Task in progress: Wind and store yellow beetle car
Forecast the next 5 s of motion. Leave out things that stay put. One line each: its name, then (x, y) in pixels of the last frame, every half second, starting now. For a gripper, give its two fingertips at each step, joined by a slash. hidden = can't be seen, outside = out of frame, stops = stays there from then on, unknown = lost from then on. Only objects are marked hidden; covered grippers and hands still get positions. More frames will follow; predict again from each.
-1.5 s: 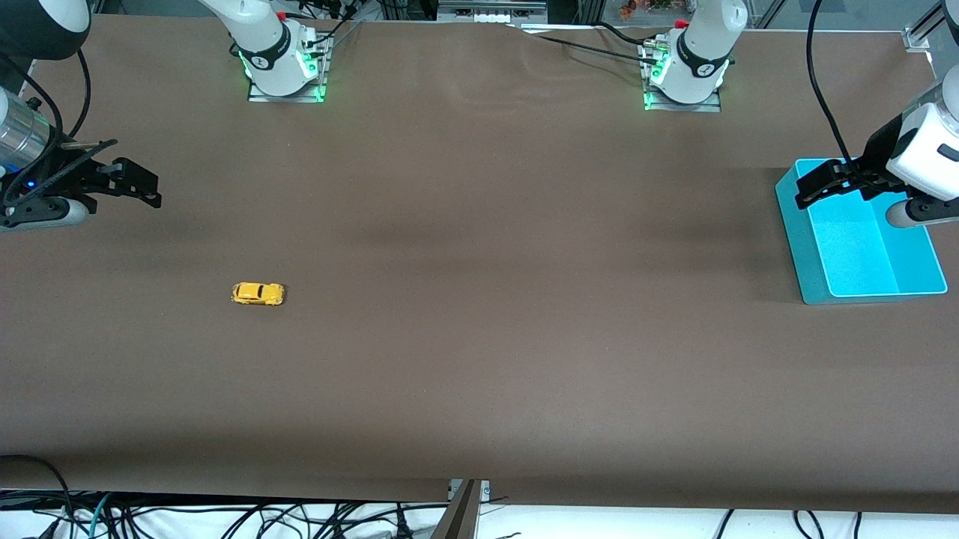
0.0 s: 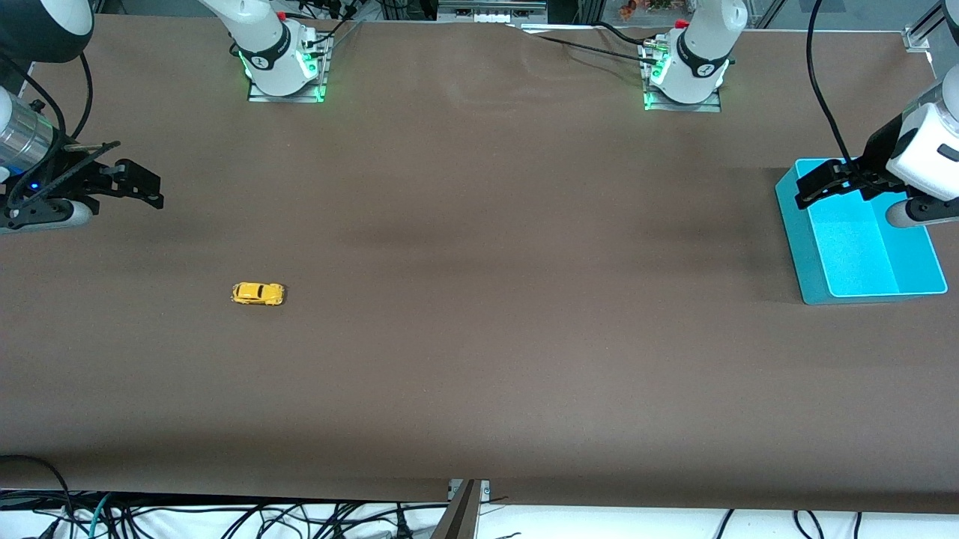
robot's right gripper: (99, 209)/(158, 203) (131, 223)/(186, 216) (182, 258)/(225, 235) (211, 297)/(239, 261) (229, 308)/(245, 269) (234, 318)/(244, 280) (244, 314)/(254, 277) (245, 312)/(254, 279) (244, 311)/(252, 282) stops

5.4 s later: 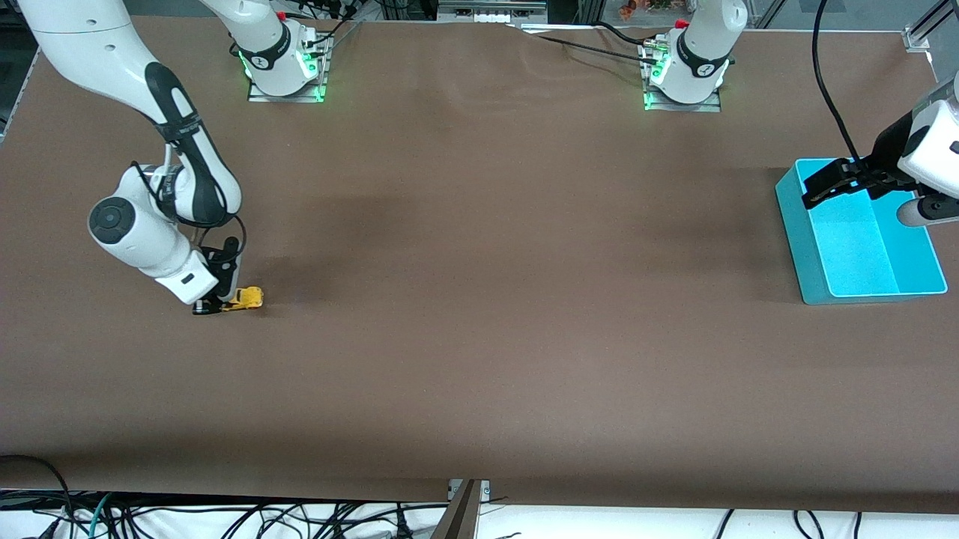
yellow toy beetle car: (238, 298) (204, 300) (187, 301) (222, 298) (354, 285) (511, 269) (575, 263) (628, 258) stops
robot's left gripper: (808, 202)/(867, 193) (808, 202)/(867, 193) (808, 202)/(867, 193) (808, 202)/(867, 193) (808, 202)/(867, 193) (808, 202)/(867, 193) (808, 202)/(867, 193) (812, 203)/(871, 193) (838, 214)/(894, 201) (833, 231)/(887, 217) (811, 249)/(860, 233)
robot's right gripper: (225, 305)/(228, 290) (189, 305)/(193, 290) (175, 307)/(179, 291) (158, 329)/(166, 291) (130, 335)/(143, 292) (100, 328)/(131, 285) (76, 310)/(124, 278) (70, 283)/(122, 268) (97, 276)/(149, 263) (37, 261)/(98, 249) (65, 230)/(126, 223)

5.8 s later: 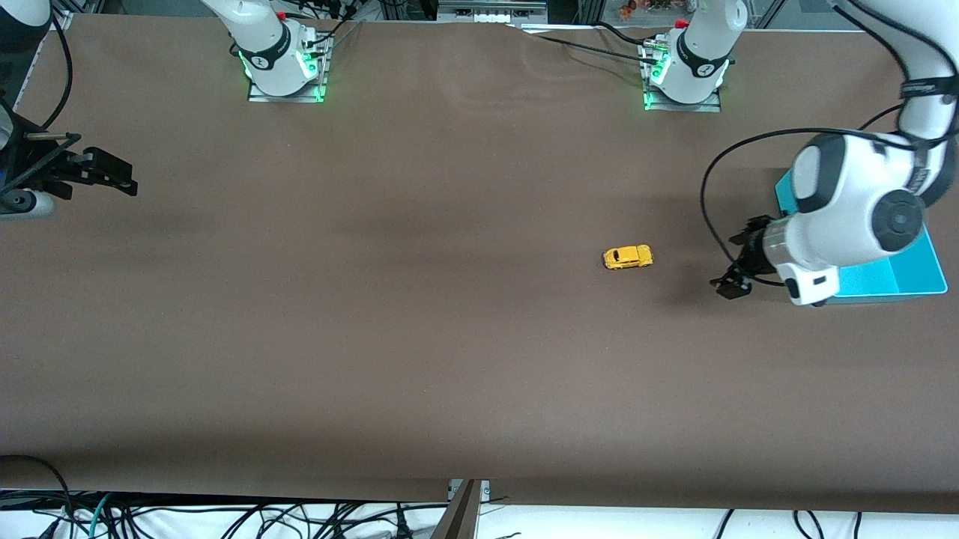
yellow toy beetle car: (628, 258) (628, 258) (628, 258) (628, 258) (633, 257) (637, 256) (671, 260) (756, 248) (843, 223) (855, 213) (823, 214)
robot's left gripper: (715, 282)/(733, 242) (666, 286)/(667, 245) (647, 284)/(643, 245) (629, 263)/(624, 226) (639, 267)/(634, 232) (643, 270)/(637, 237) (651, 267)/(647, 251) (764, 260)/(758, 240) (864, 225)/(863, 205) (847, 228)/(846, 211) (823, 223)/(822, 206)

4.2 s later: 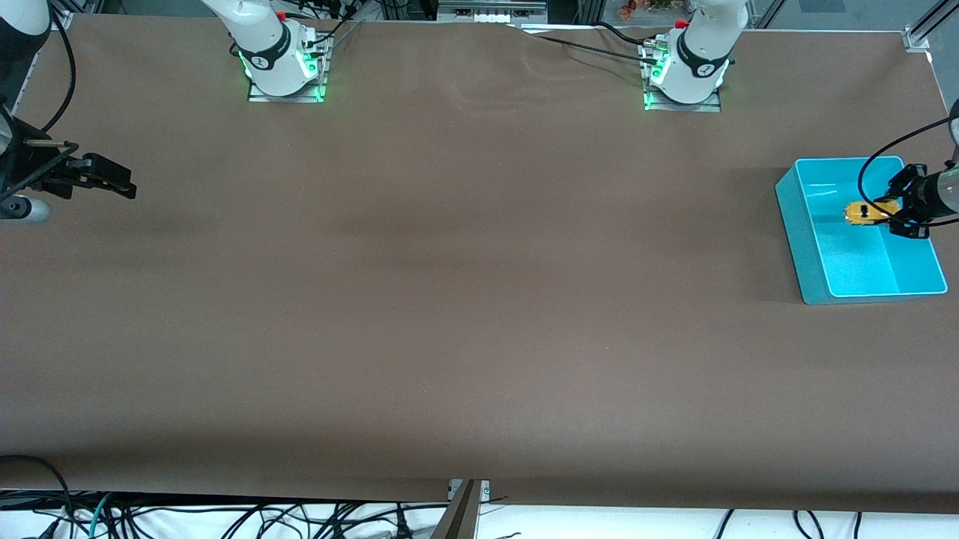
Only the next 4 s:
yellow toy beetle car: (872, 213) (839, 214) (821, 215) stops
robot's left gripper: (877, 222)/(876, 203) (832, 226)/(830, 210) (824, 222)/(823, 204) (856, 231)/(854, 192) (884, 254)/(890, 207) (831, 242)/(853, 197) (815, 214)/(865, 186) (843, 183)/(903, 169) (843, 182)/(902, 168)

